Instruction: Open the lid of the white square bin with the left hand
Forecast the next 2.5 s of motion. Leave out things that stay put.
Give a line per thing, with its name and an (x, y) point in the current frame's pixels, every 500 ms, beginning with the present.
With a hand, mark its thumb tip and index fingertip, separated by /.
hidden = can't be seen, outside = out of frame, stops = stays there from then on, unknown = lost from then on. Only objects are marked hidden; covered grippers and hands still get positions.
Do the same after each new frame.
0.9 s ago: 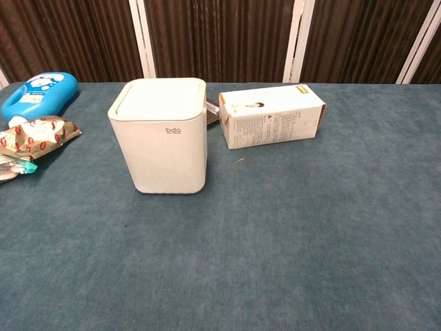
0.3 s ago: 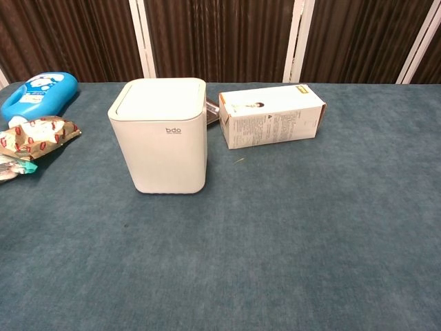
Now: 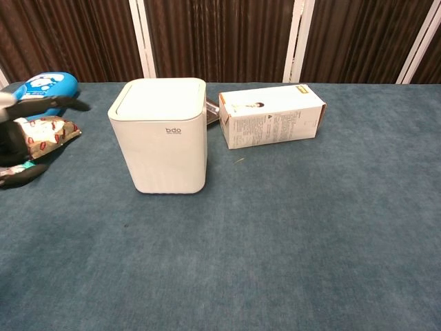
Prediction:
white square bin lid: (160, 98) (160, 98) (161, 99) (163, 95) (161, 65) (161, 65)
left robot hand: (47, 167)/(90, 108) (104, 137)/(137, 86) (132, 156)/(165, 106) (137, 150)/(172, 97) (14, 117)/(44, 79) outside

